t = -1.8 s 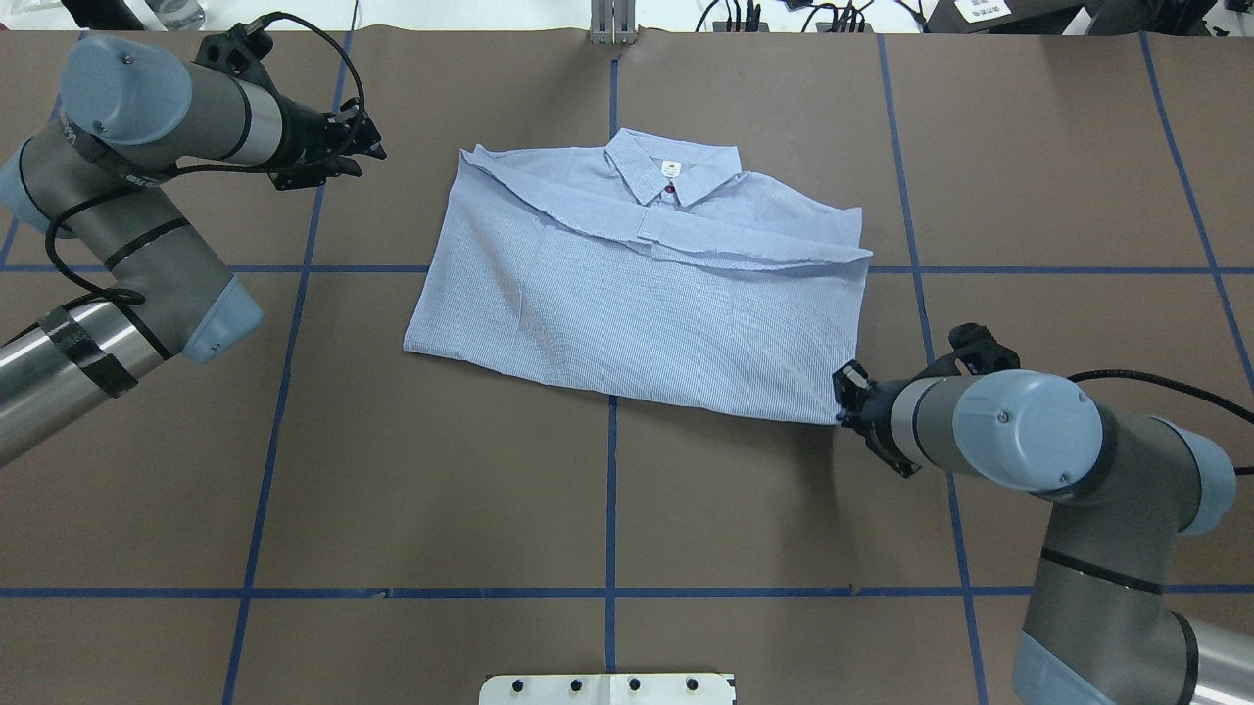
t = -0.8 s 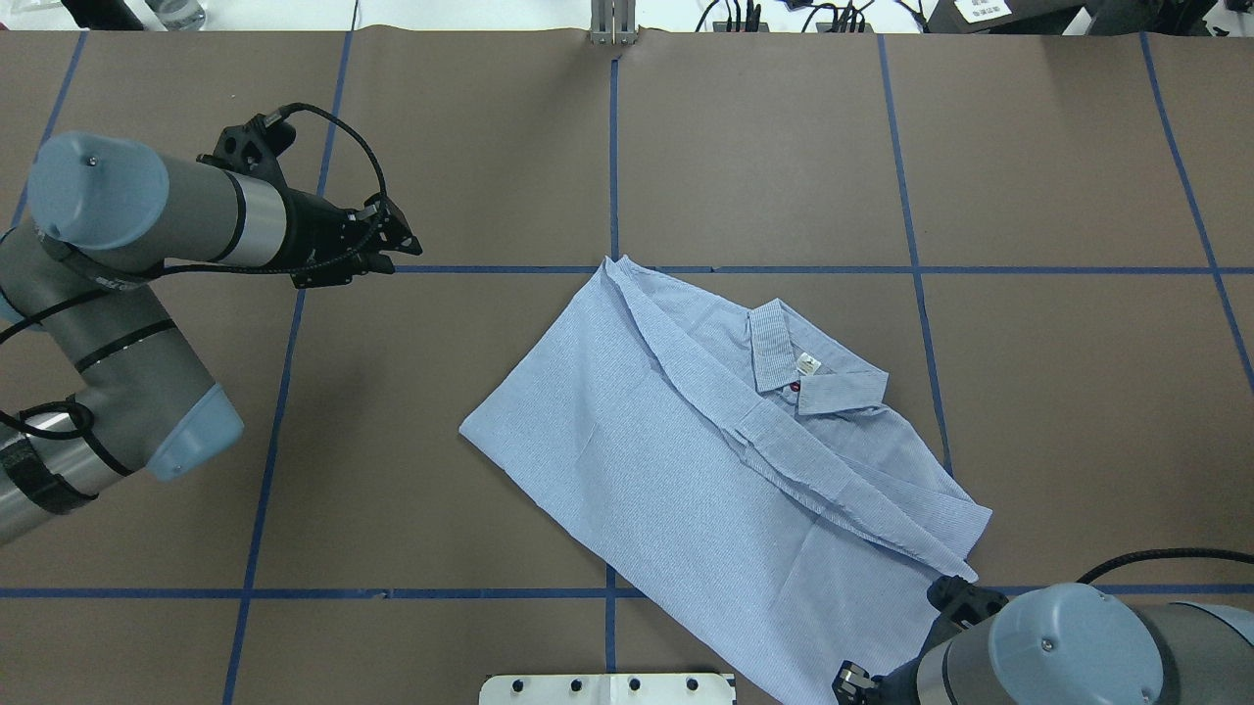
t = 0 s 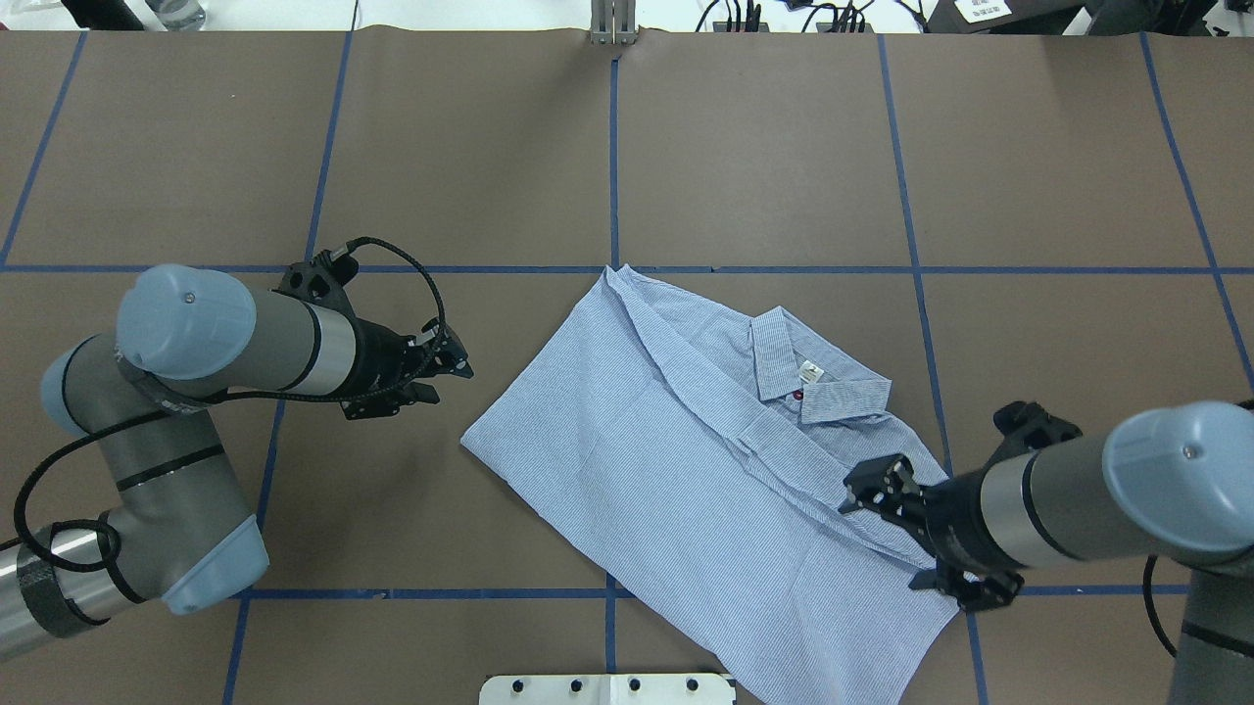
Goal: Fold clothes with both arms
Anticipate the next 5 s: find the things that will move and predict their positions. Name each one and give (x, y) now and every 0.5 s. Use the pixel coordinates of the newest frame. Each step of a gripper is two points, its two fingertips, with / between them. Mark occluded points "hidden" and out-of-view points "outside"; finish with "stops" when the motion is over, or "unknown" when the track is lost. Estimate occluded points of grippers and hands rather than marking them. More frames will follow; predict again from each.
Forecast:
light blue striped shirt: (729, 478) (729, 478) (729, 478) (729, 478) (724, 475) (668, 444) (613, 386) (598, 364) stops
robot's left gripper: (439, 396)/(470, 373) (467, 461)/(497, 438) (474, 462)/(503, 439) (475, 457)/(501, 437) (480, 429)/(480, 428) (455, 312)/(455, 312) (459, 181)/(459, 181) (444, 149)/(461, 142) (350, 211)/(393, 193) (278, 260)/(322, 247) (259, 270)/(303, 260)
robot's right gripper: (845, 511)/(909, 579) (833, 392)/(887, 459) (837, 385)/(890, 451) (842, 387)/(895, 452) (845, 387)/(898, 452) (844, 386)/(897, 452) (836, 389)/(889, 453) (768, 379)/(820, 441) (690, 427)/(755, 476) (641, 492)/(723, 508) (611, 505)/(689, 494)

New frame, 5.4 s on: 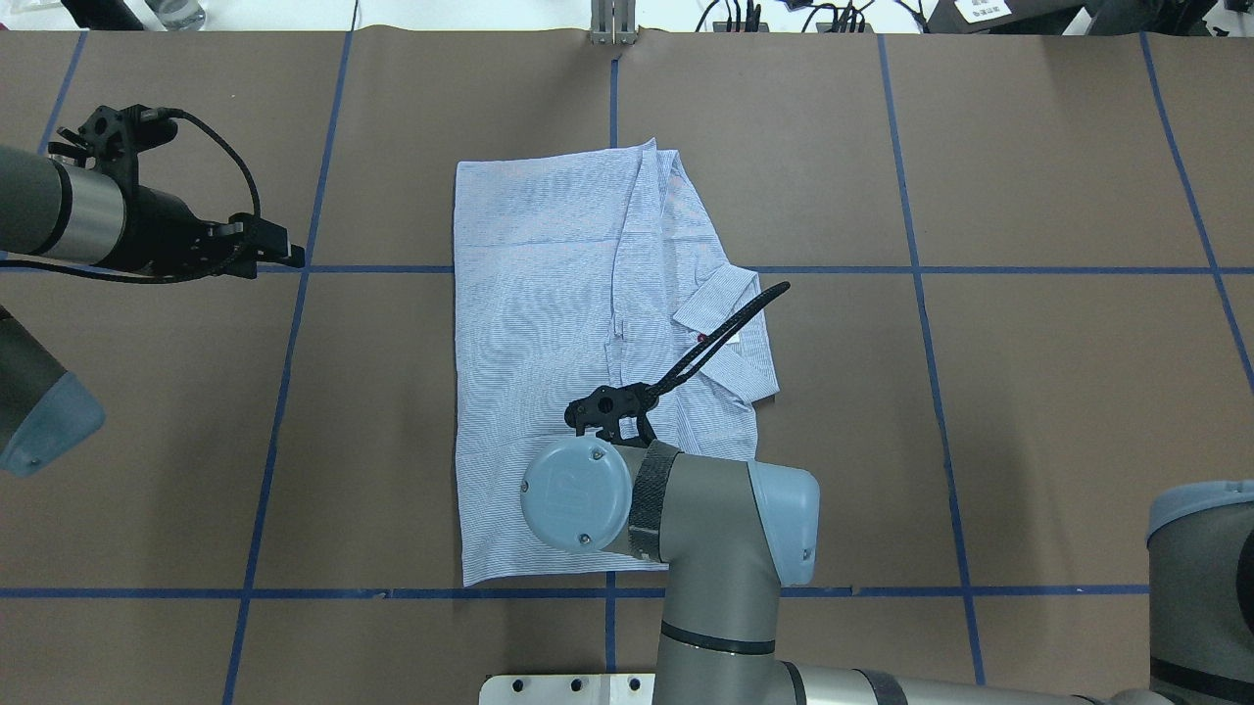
robot's right gripper: (628, 511)/(701, 491) (656, 516)/(727, 495) (732, 526)/(805, 499) (764, 529)/(839, 502) (721, 490)/(804, 485) (689, 468)/(752, 519) (714, 464)/(751, 534) (713, 488)/(750, 558) (712, 505)/(749, 572) (722, 524)/(738, 553) (724, 534)/(725, 536)

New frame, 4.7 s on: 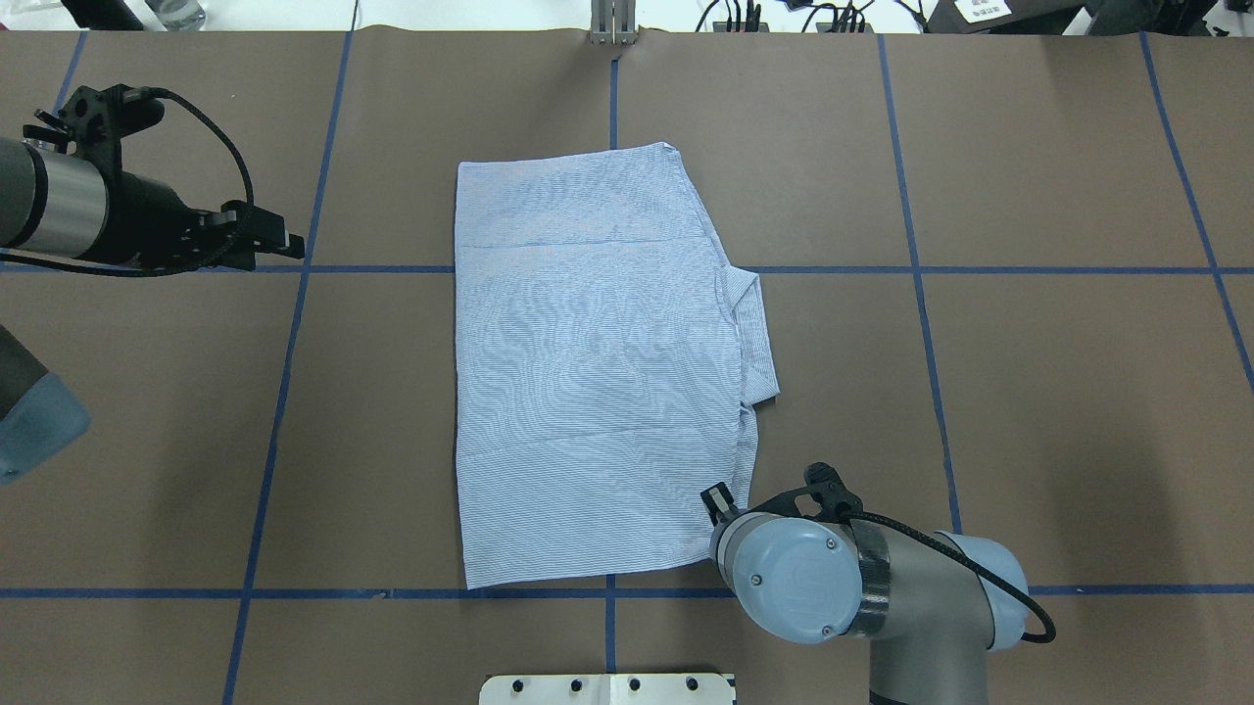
light blue striped shirt: (598, 364) (598, 364) (598, 364) (598, 364) (598, 364) (598, 364) (598, 364) (600, 367) (596, 354) (592, 309) (597, 289)
robot's left gripper: (257, 261)/(303, 250) (292, 287)/(336, 262) (397, 422)/(437, 387) (439, 538)/(473, 496) (449, 594)/(480, 551) (459, 605)/(486, 566) (472, 599)/(492, 571) (487, 581)/(488, 580) (488, 550)/(488, 549) (474, 404)/(474, 403) (470, 304)/(470, 303)
robot's right gripper: (726, 534)/(730, 541) (723, 532)/(724, 534) (727, 532)/(728, 534) (728, 532)/(729, 534) (727, 532)/(728, 534) (727, 533)/(728, 535) (728, 533)/(729, 535) (729, 533)/(730, 535) (726, 497)/(728, 499) (737, 350)/(738, 352) (720, 254)/(721, 256)

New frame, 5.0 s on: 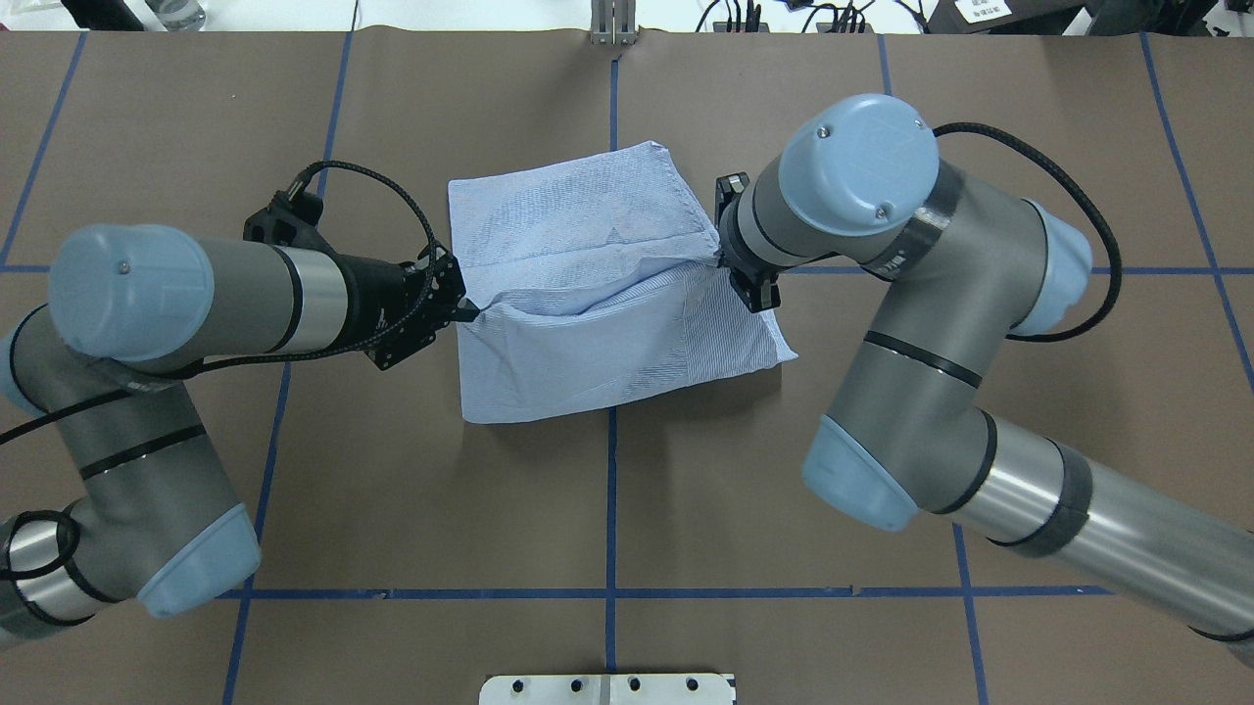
light blue striped shirt: (598, 290) (593, 277) (592, 269) (590, 259) stops
robot's left gripper: (470, 310)/(471, 309) (460, 238)/(461, 237) (467, 205)/(467, 204) (466, 192)/(467, 191) (443, 174)/(454, 162) (418, 164)/(448, 130) (342, 184)/(380, 164) (139, 197)/(180, 202) outside outside outside
robot's right gripper: (722, 259)/(723, 261) (693, 199)/(694, 202) (672, 167)/(673, 169) (669, 168)/(670, 170) (664, 151)/(671, 166) (669, 103)/(698, 156) (753, 112)/(805, 159) (964, 165)/(1038, 187) (1201, 256)/outside outside outside

